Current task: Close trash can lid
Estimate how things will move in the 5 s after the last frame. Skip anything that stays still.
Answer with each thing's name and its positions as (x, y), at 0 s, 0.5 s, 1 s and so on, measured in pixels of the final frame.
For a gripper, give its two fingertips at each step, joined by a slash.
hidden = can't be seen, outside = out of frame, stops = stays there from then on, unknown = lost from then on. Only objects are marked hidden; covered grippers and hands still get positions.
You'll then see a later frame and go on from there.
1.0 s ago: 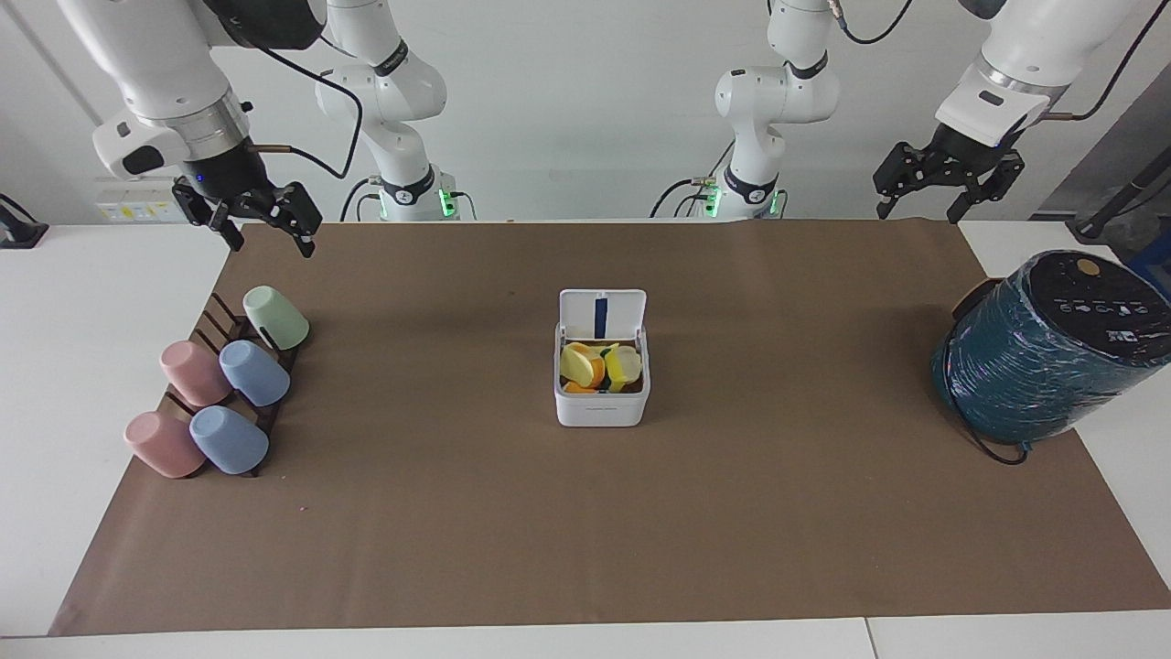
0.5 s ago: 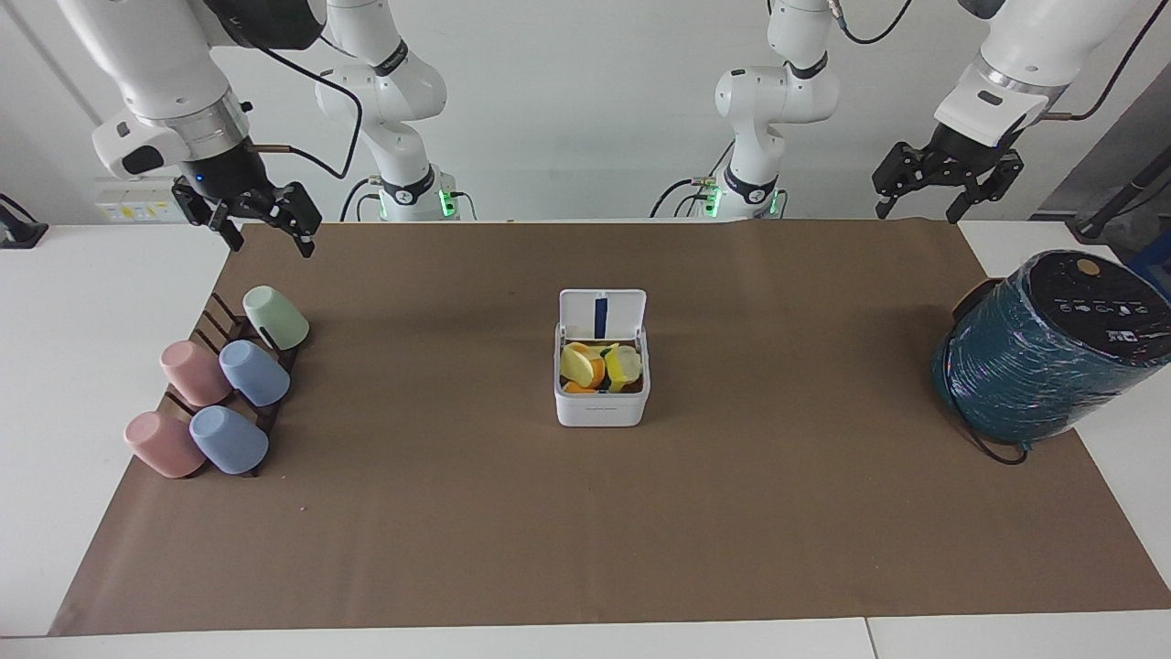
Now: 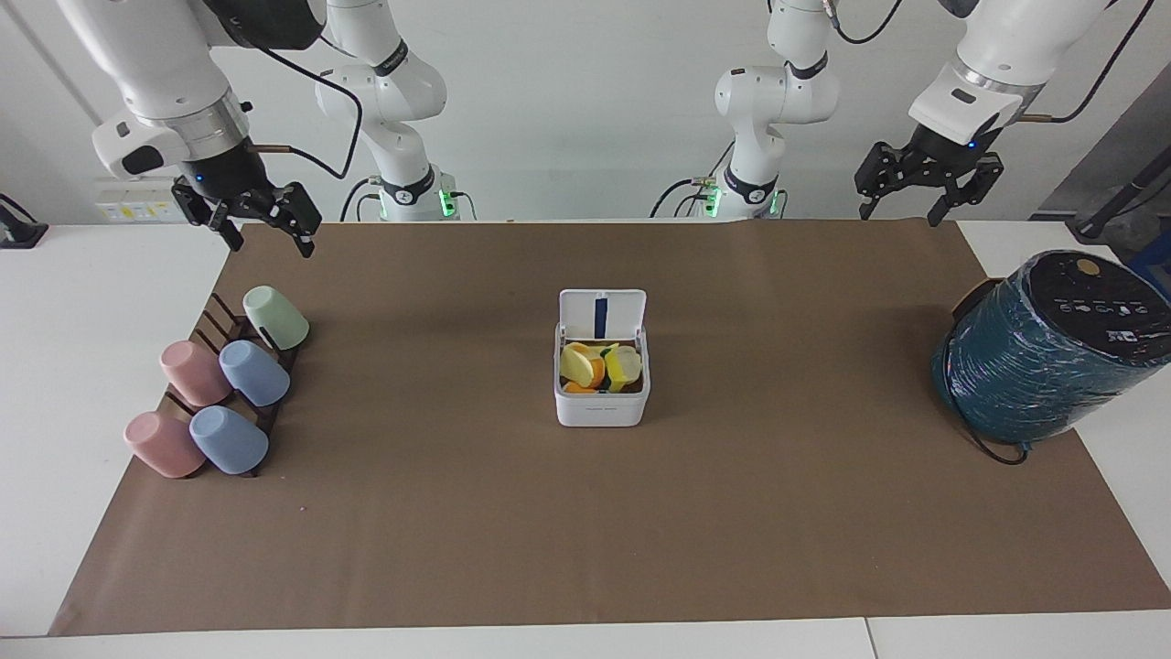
white trash can lid: (602, 315) (602, 315) (602, 315) (602, 315) (602, 315) (602, 322) (602, 332) (602, 347) (602, 356) stops
robot's left gripper: (867, 214)/(933, 220) (793, 231)/(813, 235) (702, 246)/(703, 246) (628, 256)/(629, 257) (587, 272)/(587, 272) (597, 301)/(597, 301) (600, 325)/(600, 325) (600, 358)/(601, 358) (597, 381)/(598, 381) (599, 376)/(600, 376) (641, 331)/(651, 333)

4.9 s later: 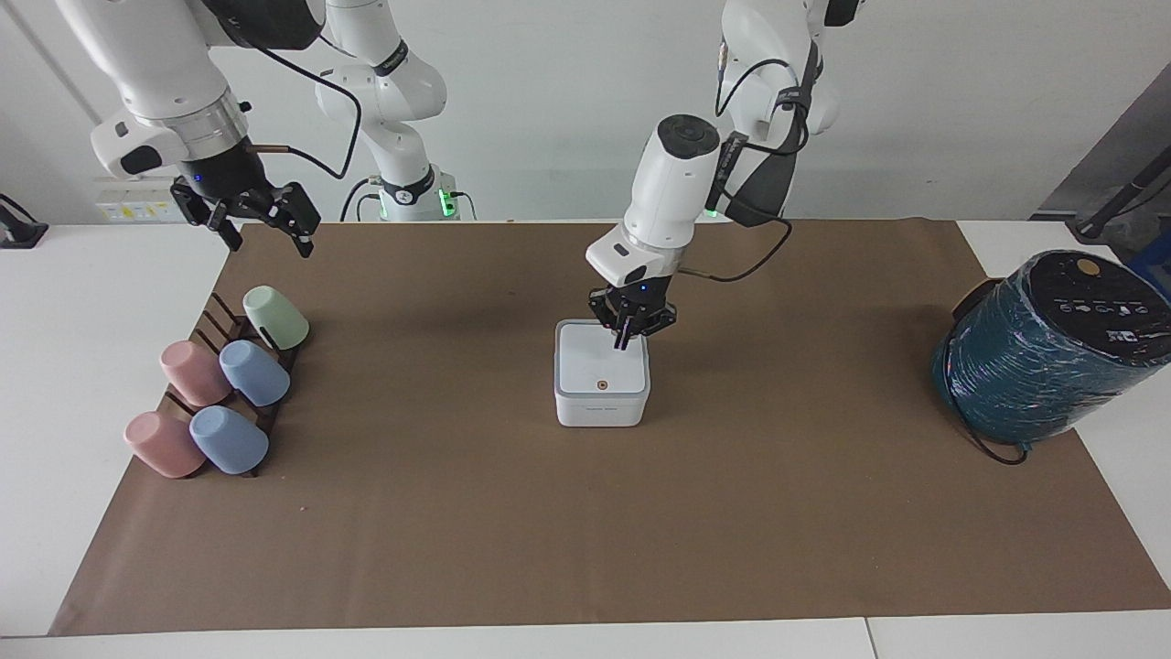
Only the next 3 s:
robot's left gripper: (619, 344)/(624, 345) (695, 305)/(737, 309) (796, 270)/(855, 274) (877, 245)/(938, 247) (921, 221)/(982, 223) (902, 208)/(964, 212) (889, 206)/(952, 210)

